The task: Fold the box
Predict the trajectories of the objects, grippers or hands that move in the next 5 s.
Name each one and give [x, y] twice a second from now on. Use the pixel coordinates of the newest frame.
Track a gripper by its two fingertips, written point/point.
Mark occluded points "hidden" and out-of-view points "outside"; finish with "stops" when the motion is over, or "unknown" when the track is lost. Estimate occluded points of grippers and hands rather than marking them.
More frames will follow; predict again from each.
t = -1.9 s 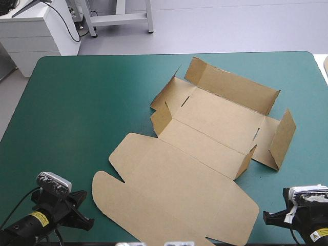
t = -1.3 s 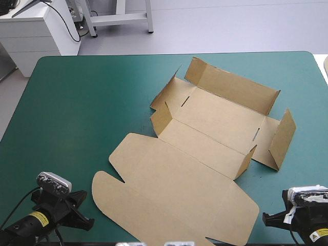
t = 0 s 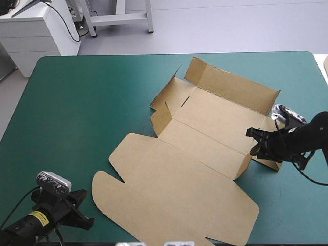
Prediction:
brown cardboard box: [198, 156] [198, 156] [198, 155] [212, 152] [214, 148] [181, 147] [175, 158] [168, 169] [168, 172] stops
right gripper: [247, 133]/[251, 153] [241, 132]/[246, 158] [242, 132]/[250, 156] [252, 121]/[265, 137] [231, 111]/[248, 114] [193, 109]/[203, 102] [179, 120]/[187, 110] [166, 132]/[171, 118] [189, 116]/[196, 104] [219, 96]/[228, 87] [254, 117]/[267, 112]

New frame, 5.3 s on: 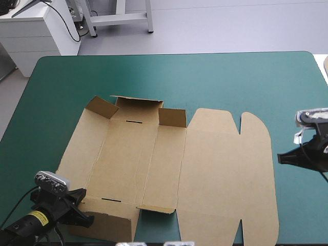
brown cardboard box: [170, 173] [170, 173] [170, 173] [170, 173] [170, 173] [170, 173] [170, 173] [170, 171] [181, 164] [194, 162] [199, 167]
left gripper: [86, 190]/[94, 218] [87, 163]/[100, 180] [65, 155]/[72, 153] [57, 154]/[55, 147] [64, 157]/[65, 153] [72, 163]/[81, 164] [82, 163]/[84, 166] [85, 153]/[88, 157] [105, 131]/[109, 136] [134, 94]/[140, 125] [156, 68]/[161, 130]
right gripper: [279, 159]/[294, 157] [267, 172]/[284, 168] [266, 171]/[282, 168] [265, 172]/[282, 168] [265, 173]/[282, 169] [265, 173]/[282, 169] [265, 174]/[282, 170] [265, 174]/[282, 170] [265, 173]/[282, 169] stops

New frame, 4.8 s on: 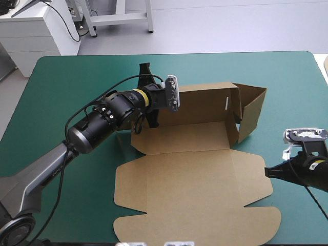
brown cardboard box: [194, 165] [201, 167] [203, 167] [203, 167] [203, 167] [202, 167] [201, 168] [201, 168] [201, 168] [202, 168] [204, 167]
left gripper: [145, 65]/[155, 127] [164, 72]/[166, 132] [174, 80]/[173, 133] [173, 86]/[173, 134] stops
right gripper: [265, 172]/[282, 169] [264, 155]/[280, 153] [261, 116]/[276, 115] [257, 84]/[271, 85] [255, 96]/[268, 98] [250, 121]/[262, 121] [246, 140]/[257, 135] [247, 147]/[253, 136] [249, 150]/[251, 137] [243, 140]/[243, 128] [240, 131]/[242, 120]

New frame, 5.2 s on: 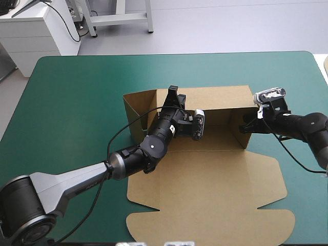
brown cardboard box: [205, 167] [212, 168] [212, 166] [212, 165] [206, 164] [198, 162] [192, 153] [192, 152] [191, 152] [190, 153] [186, 145]
left gripper: [174, 87]/[173, 135] [189, 100]/[190, 136] [200, 111]/[214, 121] [113, 80]/[150, 79] [56, 77]/[97, 76] [44, 100]/[77, 106] [45, 104]/[77, 113] [45, 106]/[77, 115] [45, 105]/[77, 114] [45, 104]/[77, 112] [59, 101]/[81, 104]
right gripper: [240, 129]/[243, 119] [242, 127]/[247, 118] [243, 124]/[251, 118] [244, 117]/[255, 115] [232, 110]/[244, 111] [212, 106]/[225, 109] [211, 98]/[223, 101] [219, 86]/[232, 89] [212, 91]/[225, 98] [206, 97]/[218, 106] [207, 90]/[217, 98]

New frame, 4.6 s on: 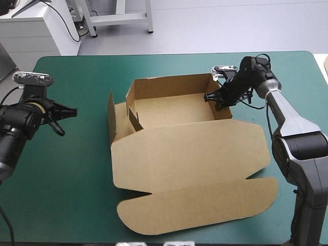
brown cardboard box: [190, 153] [185, 144] [180, 135] [173, 135] [165, 143] [157, 150] [159, 149] [162, 146] [173, 156] [178, 166] [178, 169]
left gripper: [45, 104]/[77, 112] [62, 100]/[82, 102] [79, 96]/[86, 92] [88, 98]/[91, 93] [91, 106]/[96, 103] [93, 113]/[102, 113] [97, 111]/[110, 111] [102, 109]/[120, 107] [121, 112]/[140, 110] [132, 119]/[152, 116] [137, 124]/[155, 119]
right gripper: [205, 98]/[217, 108] [207, 88]/[217, 96] [210, 77]/[216, 85] [201, 78]/[210, 83] [185, 86]/[199, 89] [169, 93]/[189, 94] [170, 95]/[191, 96] [174, 96]/[196, 97] [187, 104]/[208, 106] [194, 114]/[215, 117] [193, 119]/[211, 125]

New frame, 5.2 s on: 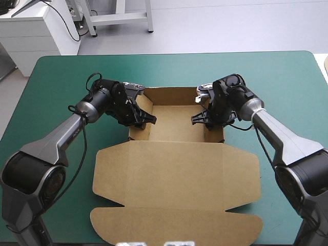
brown cardboard box: [177, 170] [177, 169] [178, 169] [178, 169] [178, 169] [228, 161] [279, 153] [293, 151] stops
left gripper: [140, 125]/[156, 120] [138, 110]/[152, 105] [124, 139]/[135, 145] [110, 170]/[117, 187] [96, 200]/[100, 228] [95, 199]/[98, 230] stops
right gripper: [192, 120]/[209, 127] [195, 106]/[211, 111] [194, 107]/[211, 113] [194, 108]/[211, 116] [193, 109]/[211, 118] outside outside outside outside [292, 136]/[315, 130] [273, 196]/[293, 180]

